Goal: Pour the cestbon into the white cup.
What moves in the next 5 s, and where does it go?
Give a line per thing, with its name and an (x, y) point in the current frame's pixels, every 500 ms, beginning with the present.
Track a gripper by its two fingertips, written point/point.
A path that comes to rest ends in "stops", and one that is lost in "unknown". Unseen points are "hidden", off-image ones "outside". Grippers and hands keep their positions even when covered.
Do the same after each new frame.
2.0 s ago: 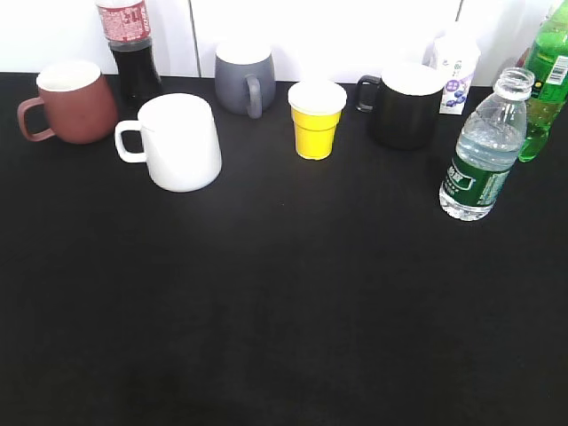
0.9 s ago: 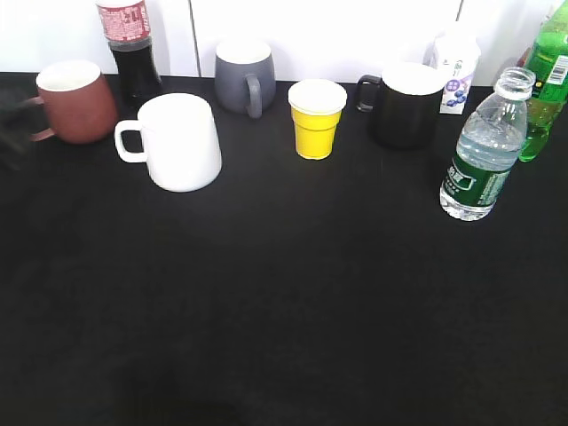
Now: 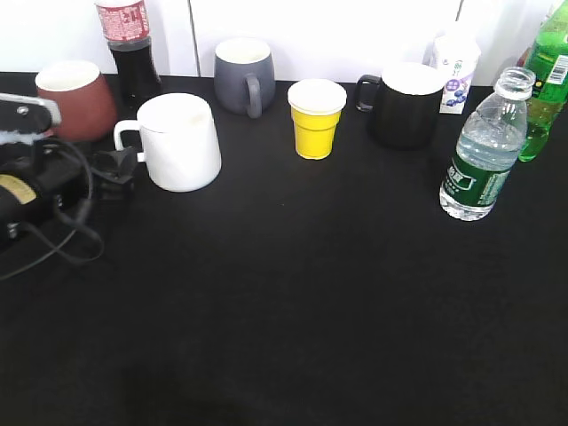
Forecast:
white mug: (176, 142) (182, 136) (196, 113) (235, 131) (256, 146) (256, 146) (256, 147) (256, 148) (267, 150) (336, 164) (406, 178)
clear Cestbon water bottle with green label: (485, 147) (485, 147) (485, 147) (485, 147) (485, 147) (485, 147) (485, 147) (485, 144) (487, 134) (492, 92) (498, 49)
robot's left gripper: (90, 151)/(130, 155) (115, 128)/(146, 133) (153, 68)/(158, 70) (240, 99)/(244, 101) (239, 97)/(243, 100) (239, 98)/(243, 100) (239, 99)/(243, 101) (239, 99)/(243, 101) (239, 100)/(242, 102) (335, 144)/(338, 148) (397, 117)/(401, 121)
robot's right gripper: outside outside outside outside outside (535, 174)/outside (515, 186)/outside (462, 179)/(511, 170) (443, 154)/(475, 148) (446, 77)/(480, 45) (445, 66)/(468, 6)

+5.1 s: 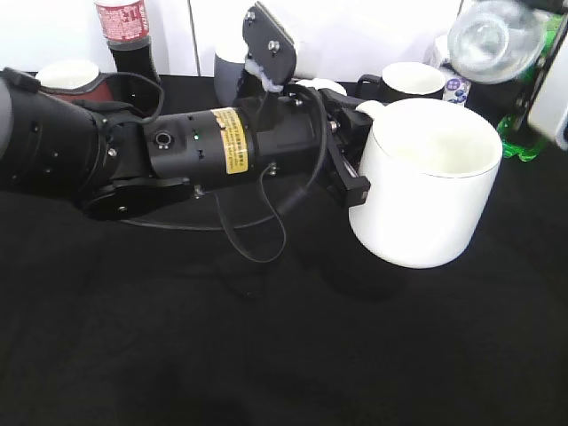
white mug: (422, 181) (424, 158) (426, 179) (427, 188) (427, 192) (425, 196) (421, 182) (338, 134) (204, 83) (179, 133) (202, 136)
clear Cestbon water bottle with green label: (499, 39) (503, 27) (502, 30) (504, 22) (503, 21) (504, 19) (507, 13) (502, 8) (490, 7) stops
robot's left gripper: (397, 116)/(401, 120) (393, 95)/(397, 98) (402, 111)/(407, 114) (407, 119)/(411, 124) (408, 121)/(412, 125) (406, 123)/(411, 127) (398, 110)/(403, 114) (345, 77)/(349, 79) (151, 36)/(155, 37) (149, 107)/(153, 108) (166, 109)/(181, 113)
robot's right gripper: (451, 55)/outside (458, 39)/outside (458, 32)/outside (459, 18)/outside (463, 11)/outside (466, 3)/outside (465, 3)/outside outside stops

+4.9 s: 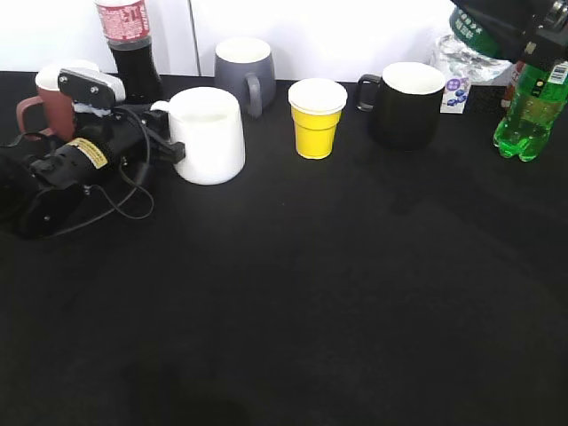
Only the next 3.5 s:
clear Cestbon water bottle with green label: (490, 7) (504, 14) (460, 125) (446, 127) stops
robot's left gripper: (173, 108)/(179, 110) (115, 161)/(136, 164) (85, 150)/(107, 155) (87, 151)/(109, 157) (66, 173)/(91, 180) outside outside outside
robot's right gripper: outside outside (414, 143)/(443, 130) (414, 162)/(454, 151) (510, 186)/(566, 170) outside outside outside

